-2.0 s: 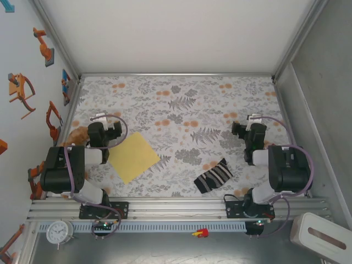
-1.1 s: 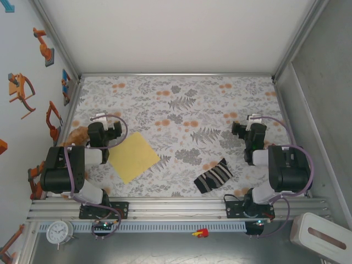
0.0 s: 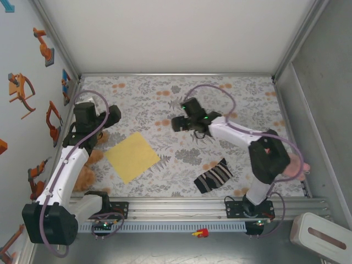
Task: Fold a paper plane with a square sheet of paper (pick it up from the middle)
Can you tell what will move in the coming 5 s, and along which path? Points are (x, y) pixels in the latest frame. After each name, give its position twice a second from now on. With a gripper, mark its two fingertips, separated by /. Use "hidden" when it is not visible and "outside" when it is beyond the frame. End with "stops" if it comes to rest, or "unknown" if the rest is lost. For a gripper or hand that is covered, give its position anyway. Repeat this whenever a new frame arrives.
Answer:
yellow sheet of paper: (132, 157) (132, 157) (136, 154) (157, 142) (175, 140) (178, 139) (178, 138) (178, 136) (176, 135) (176, 135) (174, 129)
robot's left gripper: (96, 117)/(115, 110) (91, 123)/(109, 114) (90, 124)/(108, 114) (102, 126)/(119, 117) (139, 130)/(152, 123) (164, 133)/(174, 127) (164, 135)/(175, 129) (165, 134)/(176, 127) (167, 135)/(179, 128) (169, 135)/(177, 131) (170, 125)/(175, 123)
robot's right gripper: (176, 123)/(192, 120) (142, 147)/(155, 137) (146, 147)/(160, 137) (176, 137)/(191, 133) (191, 131)/(206, 131) (189, 133)/(194, 134) (190, 134)/(195, 136) (187, 133)/(192, 134) (183, 132)/(186, 134) (179, 134)/(183, 135) (188, 121)/(194, 126)

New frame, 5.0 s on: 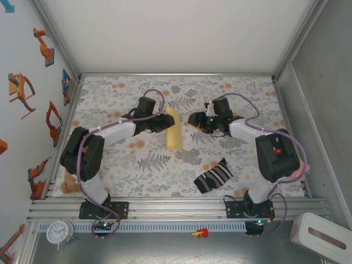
yellow sheet of paper: (174, 129) (176, 112) (180, 109) (184, 109) (189, 112) (192, 126) (180, 134) stops
robot's left gripper: (170, 125)/(175, 124) (170, 106)/(173, 104) (172, 106)/(174, 103) (170, 109)/(172, 105) (147, 123)/(158, 114) (143, 129)/(155, 119) (156, 137)/(167, 129) (166, 134)/(176, 129) (169, 135)/(176, 133) (169, 136)/(175, 134) (170, 136)/(177, 136)
robot's right gripper: (188, 122)/(194, 126) (184, 109)/(189, 116) (182, 105)/(184, 109) (186, 108)/(186, 108) (199, 103)/(199, 103) (181, 118)/(181, 118) (178, 128)/(178, 128) (180, 131)/(180, 131) (181, 131)/(181, 131) (188, 131)/(191, 134) (200, 132)/(204, 135)

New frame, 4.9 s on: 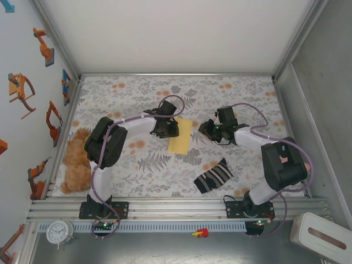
robot's right gripper: (199, 130)/(203, 133) (200, 130)/(204, 134) (200, 132)/(204, 135) (199, 132)/(203, 136) (198, 133)/(202, 136) (190, 135)/(192, 137) (186, 137)/(187, 137) (187, 138)/(187, 138) (186, 137)/(187, 138) (190, 128)/(192, 130) (194, 130)/(196, 132)

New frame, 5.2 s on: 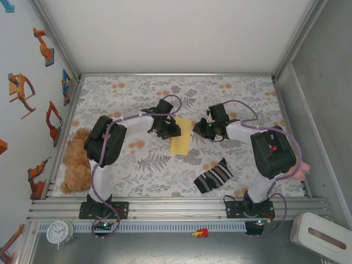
robot's left gripper: (174, 138)/(180, 137) (174, 138)/(180, 137) (174, 138)/(180, 137) (174, 138)/(180, 137) (174, 138)/(180, 137) (174, 138)/(180, 137) (174, 137)/(180, 136) (167, 124)/(174, 123) (181, 134)/(182, 134) (182, 137)/(182, 137) (176, 138)/(176, 138)
robot's right gripper: (194, 130)/(195, 131) (188, 136)/(189, 136) (187, 135)/(187, 136) (186, 135)/(187, 136) (189, 129)/(190, 129) (186, 136)/(186, 136) (186, 137)/(186, 137) stops

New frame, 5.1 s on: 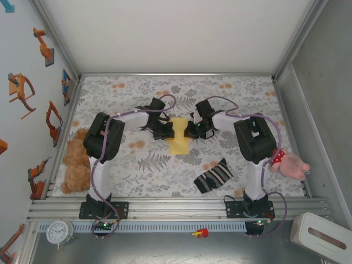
robot's left gripper: (173, 139)/(173, 139) (168, 133)/(168, 133) (177, 134)/(177, 134) (165, 130)/(166, 130) (178, 131)/(178, 130) (166, 125)/(166, 125) (181, 126)/(181, 126) (171, 121)/(171, 121) (164, 119)/(164, 119) (180, 135)/(181, 135) (173, 143)/(173, 143)

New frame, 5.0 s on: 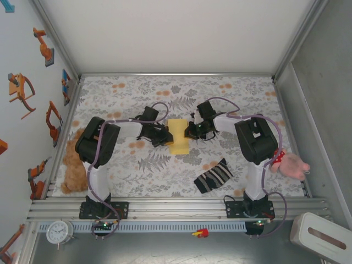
robot's left gripper: (173, 143)/(173, 143) (169, 141)/(169, 141) (175, 147)/(176, 147) (169, 148)/(169, 148) (177, 149)/(177, 149) (166, 154)/(169, 153) (170, 140)/(176, 138) (176, 136)/(182, 133) (174, 138)/(180, 135) stops
robot's right gripper: (186, 139)/(186, 139) (186, 139)/(186, 139) (186, 139)/(186, 139) (186, 139)/(186, 139) (186, 139)/(186, 139) (186, 138)/(187, 138) (193, 130)/(200, 133) (195, 140)/(208, 149) (195, 142)/(201, 149) (190, 149)/(194, 153) (189, 151)/(192, 154)

